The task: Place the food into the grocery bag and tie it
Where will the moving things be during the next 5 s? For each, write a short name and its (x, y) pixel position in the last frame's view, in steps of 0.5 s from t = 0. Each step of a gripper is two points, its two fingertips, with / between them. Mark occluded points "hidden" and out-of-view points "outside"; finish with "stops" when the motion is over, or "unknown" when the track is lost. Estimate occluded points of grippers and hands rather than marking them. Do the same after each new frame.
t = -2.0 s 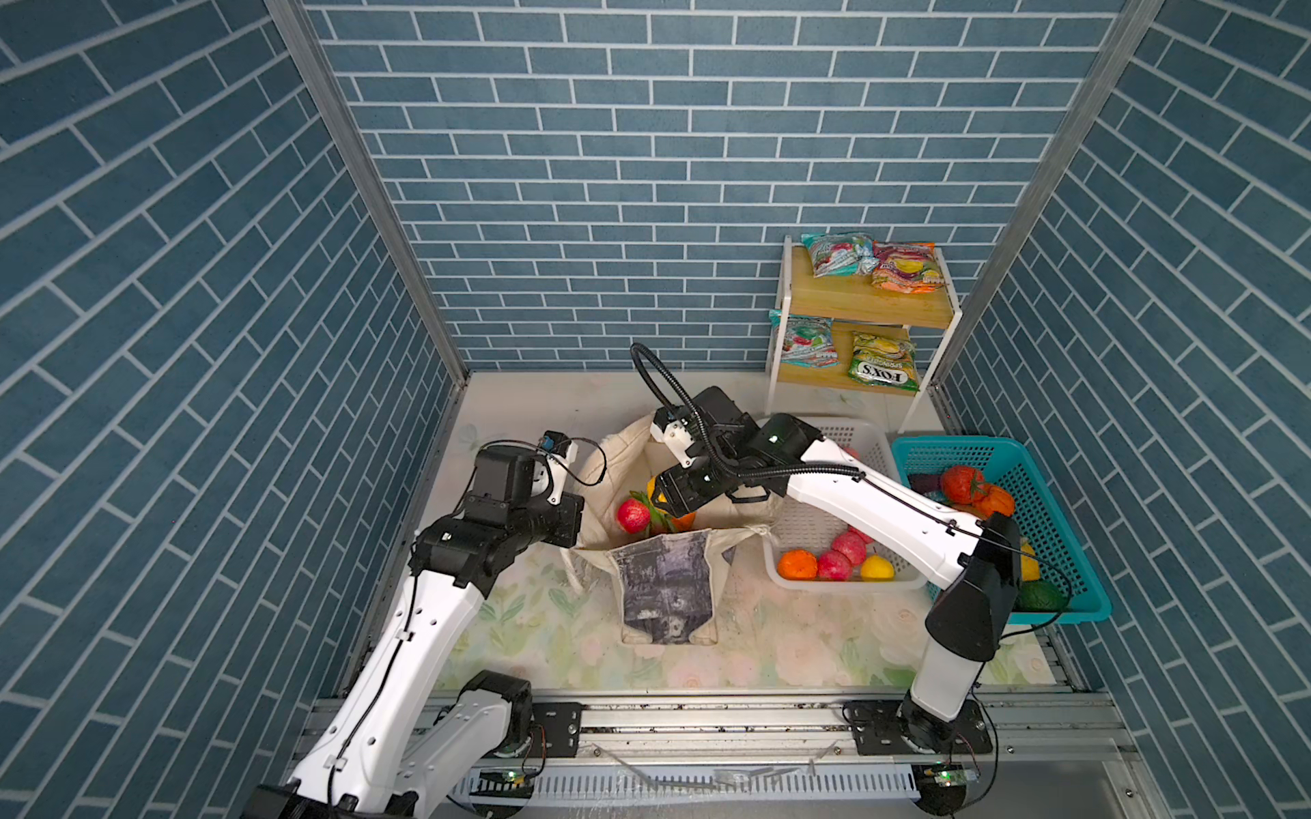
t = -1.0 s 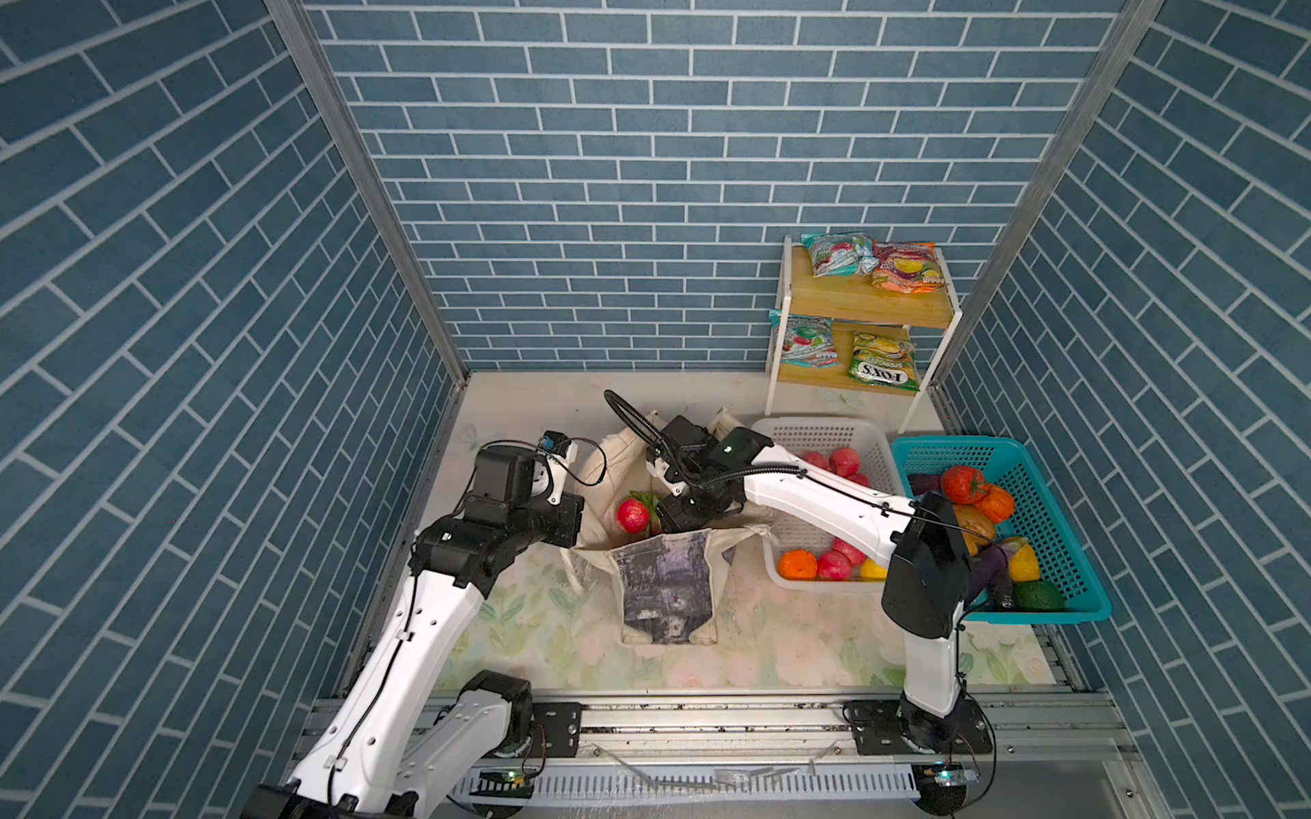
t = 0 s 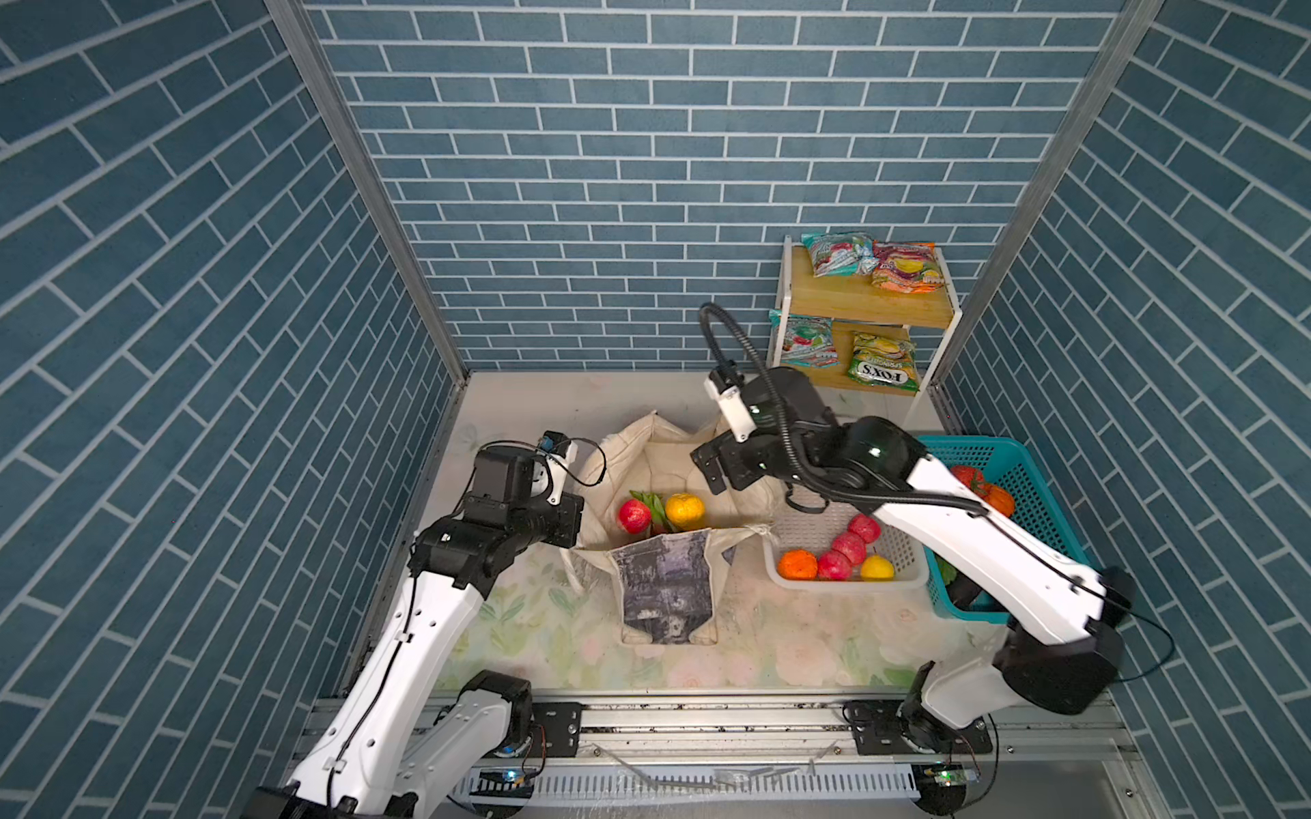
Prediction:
bright red apple: (834, 567) (834, 567) (834, 567) (834, 567) (834, 567) (834, 570) (835, 569) (836, 554) (837, 533) (838, 512) (783, 473)
right gripper: (701, 475)/(707, 446) (813, 463)/(815, 436) (821, 510)/(833, 489) (822, 539)/(842, 523) (819, 550)/(845, 541) (820, 558)/(846, 555) (824, 559)/(848, 560) (827, 545)/(850, 546) (829, 525)/(850, 525) (831, 506)/(850, 504) (777, 468)/(792, 460)

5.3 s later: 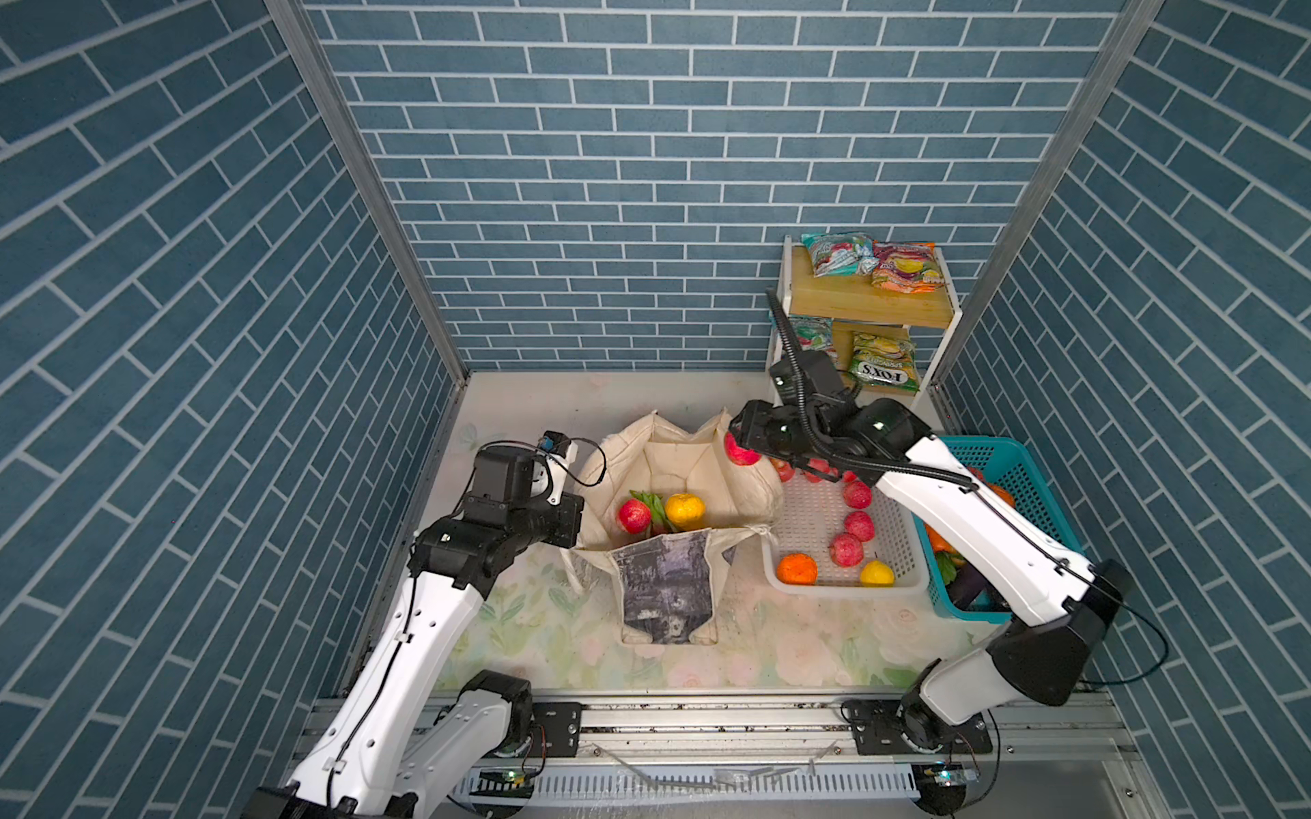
bright red apple: (742, 446) (678, 506) (673, 514) (669, 522) stops
right gripper: (735, 442)/(748, 430) (668, 500)/(678, 487) (661, 508)/(673, 493) (655, 516)/(669, 498) (693, 472)/(701, 449) (788, 469)/(796, 444) (830, 504)/(842, 482) (832, 521)/(849, 506) (827, 533)/(850, 524) (823, 540)/(850, 536) (822, 544)/(850, 544)

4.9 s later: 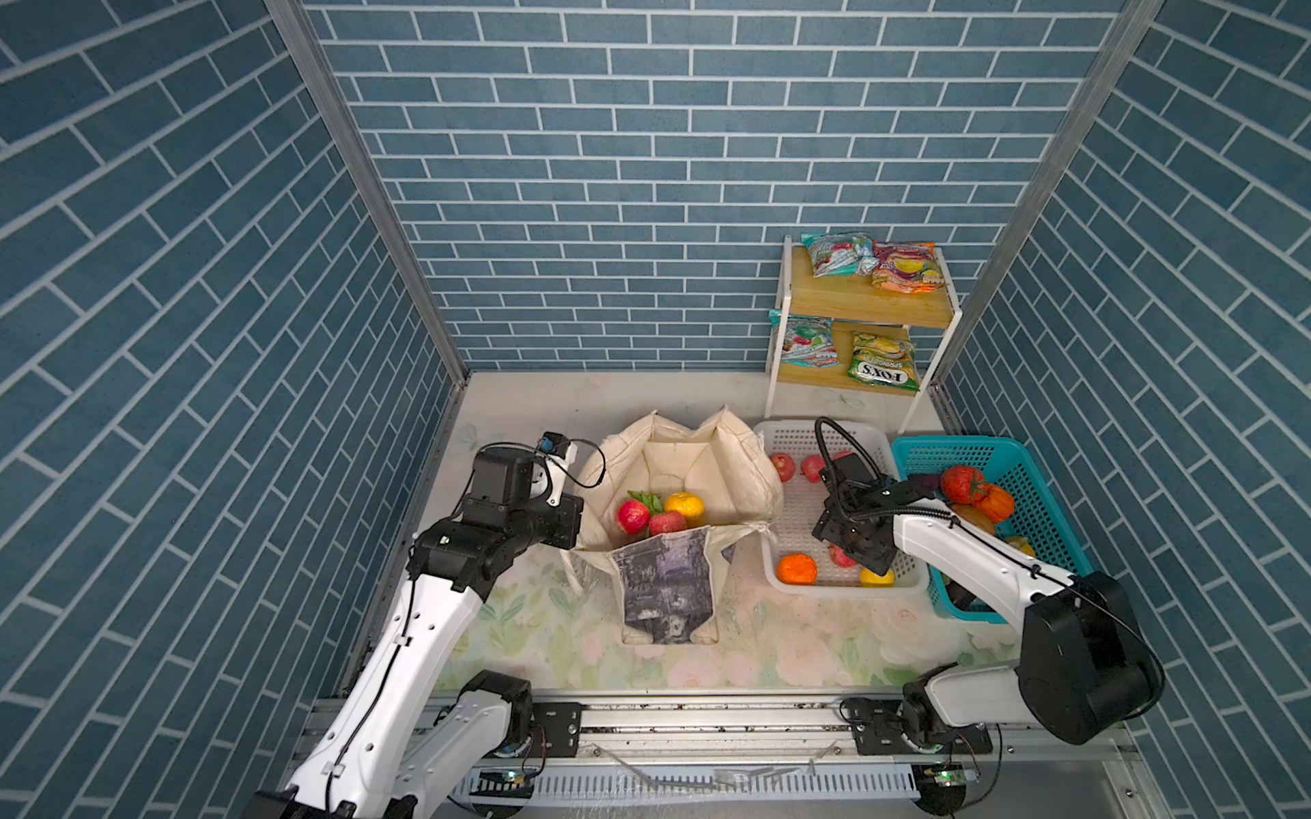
pinkish red apple: (846, 551) (845, 552) (844, 553) (848, 520) (814, 461) (746, 450) (680, 479) hidden hidden hidden hidden
right gripper: (821, 543)/(850, 543) (824, 546)/(851, 546) (828, 549)/(853, 550) (836, 521)/(854, 514) (804, 469)/(814, 450) (737, 461)/(742, 438) (670, 491)/(674, 469) (659, 504)/(663, 484) (652, 513)/(659, 493) (649, 508)/(659, 484) (705, 484)/(714, 457)

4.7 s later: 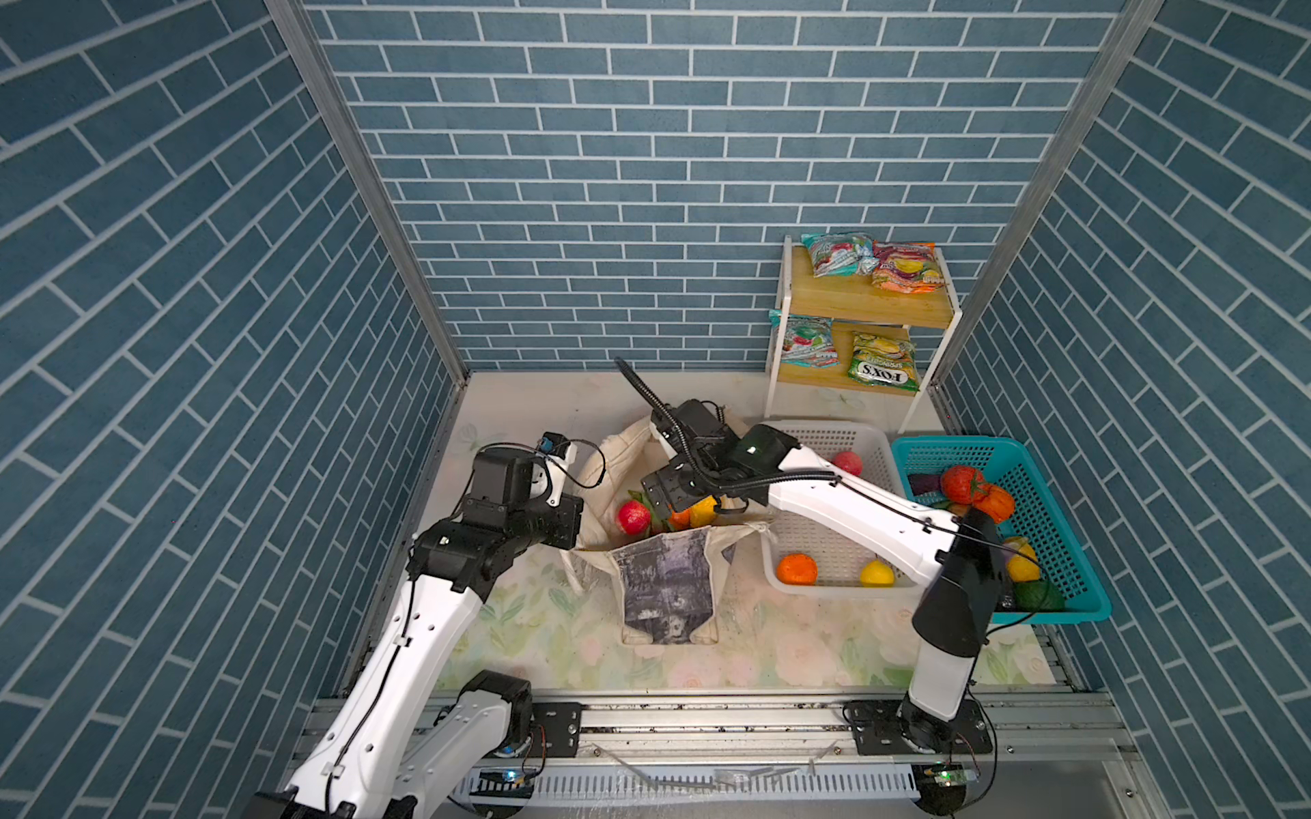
dark red apple: hidden hidden (780, 467) (780, 467) (780, 467) (780, 467) (780, 467) hidden hidden hidden (807, 440)
right gripper: (649, 498)/(660, 471) (753, 472)/(762, 445) (818, 471)/(828, 446) (812, 481)/(826, 460) (792, 461)/(808, 445) (779, 458)/(799, 448) (773, 461)/(795, 457) (773, 464)/(795, 462) (774, 467)/(795, 465) (774, 465)/(795, 463) (792, 445)/(810, 435)

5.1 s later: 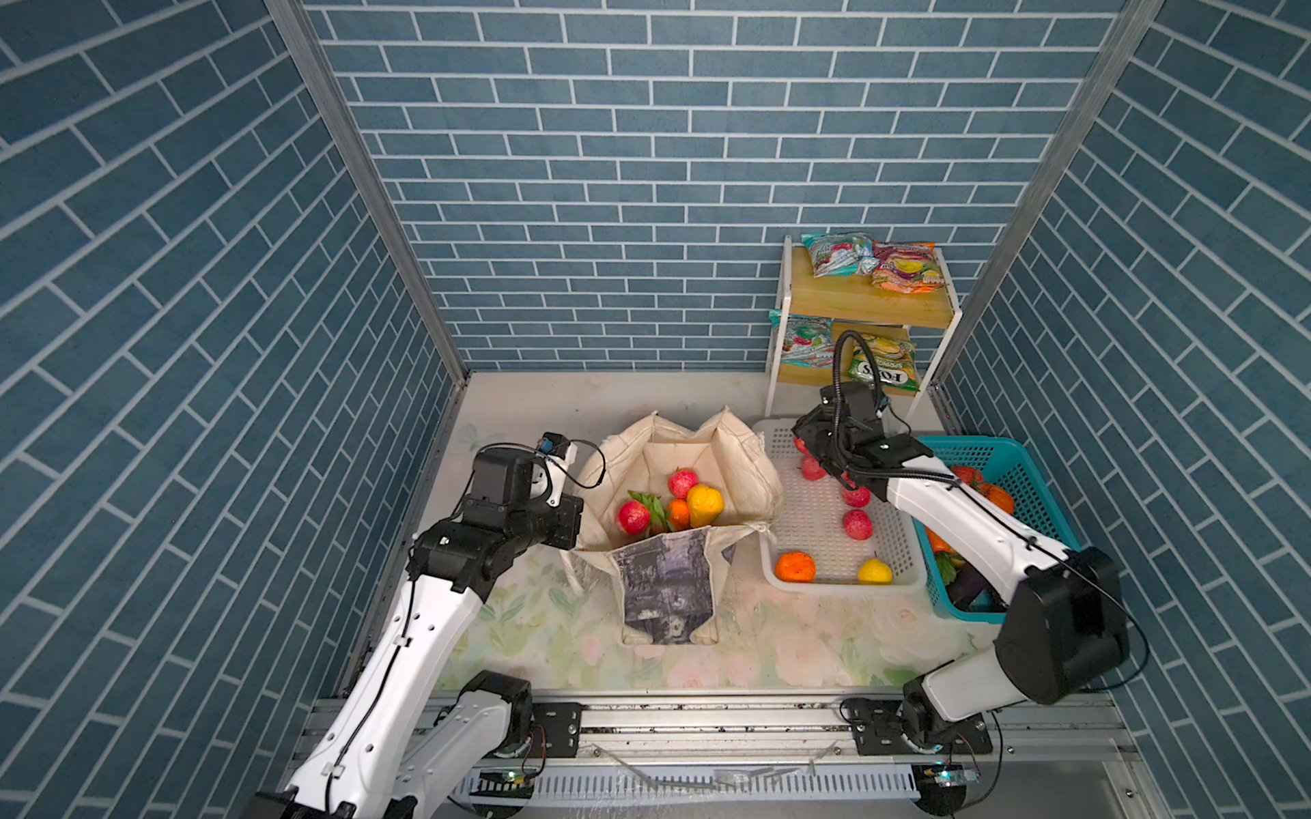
dark red apple: (807, 440) (734, 452) hidden hidden hidden hidden hidden hidden hidden hidden hidden
right gripper: (797, 440)/(813, 428) (729, 459)/(734, 439) (672, 491)/(673, 468) (660, 510)/(664, 487) (656, 517)/(662, 496) (655, 515)/(663, 490) (707, 485)/(712, 460) (850, 475)/(864, 455) (940, 466)/(961, 451) (939, 445)/(966, 444) (932, 450)/(970, 459)

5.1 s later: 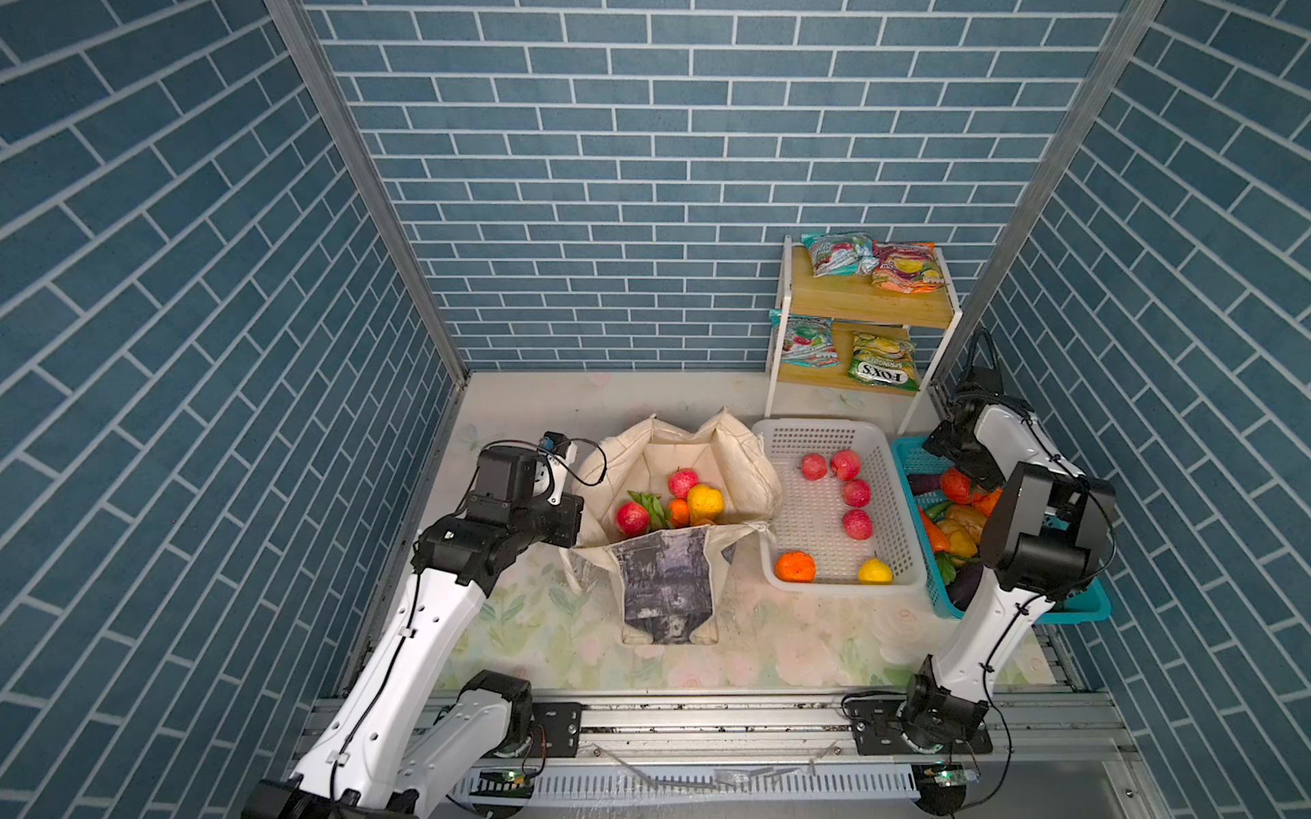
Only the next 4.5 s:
red tomato: (961, 485) (961, 485) (966, 485) (967, 451) (841, 430) (686, 456) (662, 484) stops
right gripper: (930, 452)/(971, 463) (936, 464)/(972, 479) (946, 470)/(978, 489) (950, 445)/(977, 456) (829, 441)/(836, 420) (680, 473)/(678, 442) (653, 498)/(652, 472) (651, 511)/(653, 483) (649, 507)/(657, 475) (678, 475)/(683, 444)

